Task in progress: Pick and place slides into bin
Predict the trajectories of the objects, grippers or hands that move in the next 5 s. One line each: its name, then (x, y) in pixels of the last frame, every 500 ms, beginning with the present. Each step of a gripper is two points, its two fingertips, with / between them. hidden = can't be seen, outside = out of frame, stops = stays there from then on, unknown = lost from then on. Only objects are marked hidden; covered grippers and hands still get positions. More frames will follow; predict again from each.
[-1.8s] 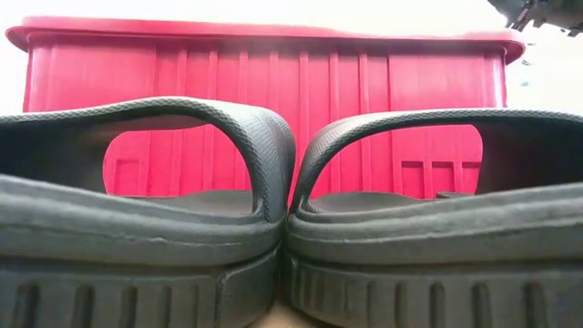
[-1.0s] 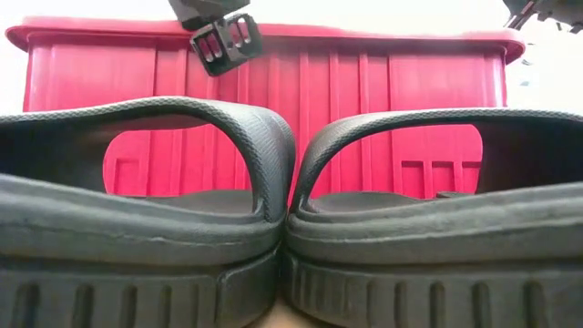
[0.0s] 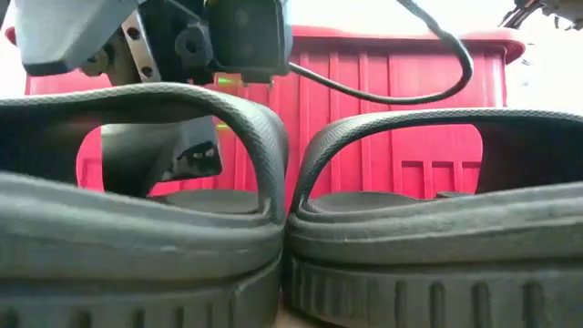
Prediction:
left gripper: (132, 193)/(46, 73) outside outside outside (282, 68)/(264, 64) (282, 106)/(264, 104) (257, 141)/(239, 141) (232, 155)/(214, 155) (232, 155)/(214, 155) (240, 153)/(216, 153) (281, 135)/(246, 135)

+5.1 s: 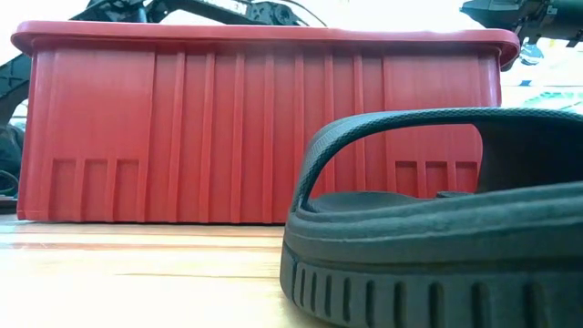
left gripper: (296, 128)/(260, 128) (351, 105)/(314, 105) (305, 132)/(269, 132) outside outside outside outside outside (217, 5)/(210, 4) (214, 11)/(208, 8) (214, 14)/(208, 10)
right gripper: (459, 10)/(465, 5) (460, 8)/(465, 4) (460, 6)/(465, 3) outside outside outside outside (367, 56)/(388, 56) (356, 92)/(385, 92) (353, 121)/(385, 121) (363, 145)/(393, 145)

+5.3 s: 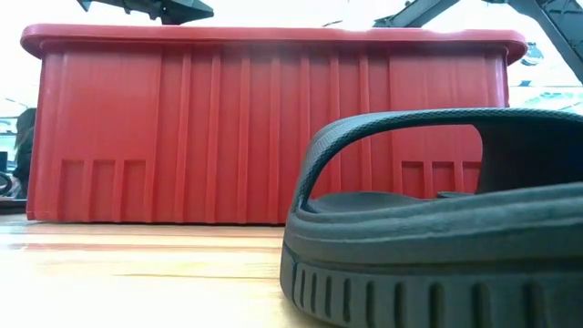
red plastic bin: (271, 124) (271, 124) (258, 123) stops
left gripper: (214, 14)/(209, 10) (214, 14)/(209, 10) (213, 15)/(208, 12) (215, 10)/(210, 7) (217, 4)/(211, 2) (217, 1)/(211, 0) outside outside outside outside outside
right gripper: (373, 155)/(401, 155) (378, 159)/(401, 159) (373, 123)/(396, 123) (403, 72)/(419, 72) (432, 22)/(443, 22) (456, 12)/(465, 12) outside outside outside outside outside

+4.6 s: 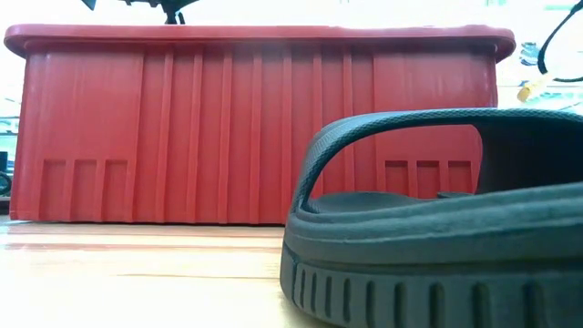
right gripper: outside outside outside outside outside outside (378, 4)/(398, 5) (367, 58)/(386, 59) (356, 97)/(374, 97) (351, 110)/(369, 110) (350, 124)/(369, 124)

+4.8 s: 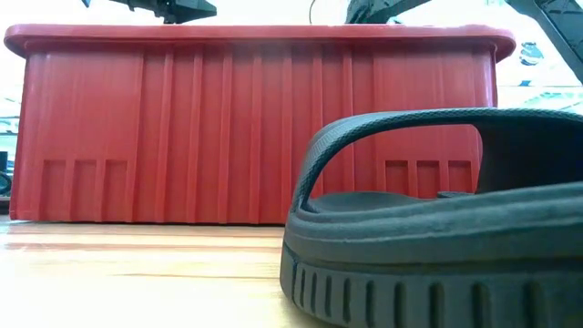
left gripper: (217, 14)/(211, 10) (216, 18)/(210, 13) (215, 20)/(210, 15) (215, 20)/(210, 15) (215, 20)/(210, 15) (215, 20)/(210, 15) (215, 20)/(210, 16) (215, 22)/(209, 17) stops
right gripper: (351, 118)/(369, 118) (348, 133)/(369, 133) (344, 141)/(369, 141) (339, 141)/(369, 141) (337, 131)/(369, 131) (337, 110)/(369, 110) (364, 52)/(386, 53) (405, 1)/(413, 2) outside outside outside

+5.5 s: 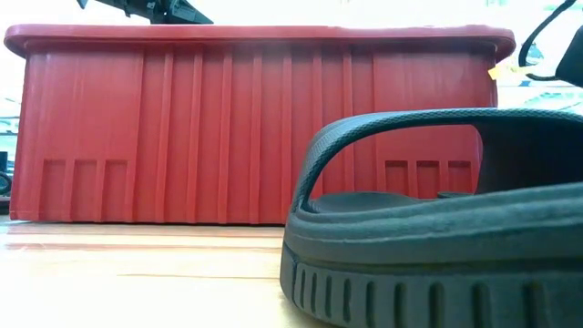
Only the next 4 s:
left gripper: (213, 26)/(208, 21) (213, 26)/(208, 21) (213, 26)/(207, 21) (212, 26)/(207, 22) (212, 15)/(207, 12) (212, 5)/(207, 2) (212, 7)/(207, 4) stops
right gripper: outside outside outside (360, 32)/(383, 32) (348, 61)/(371, 61) (332, 100)/(354, 100) (320, 116)/(343, 116) (314, 123)/(339, 123) (317, 138)/(347, 138)

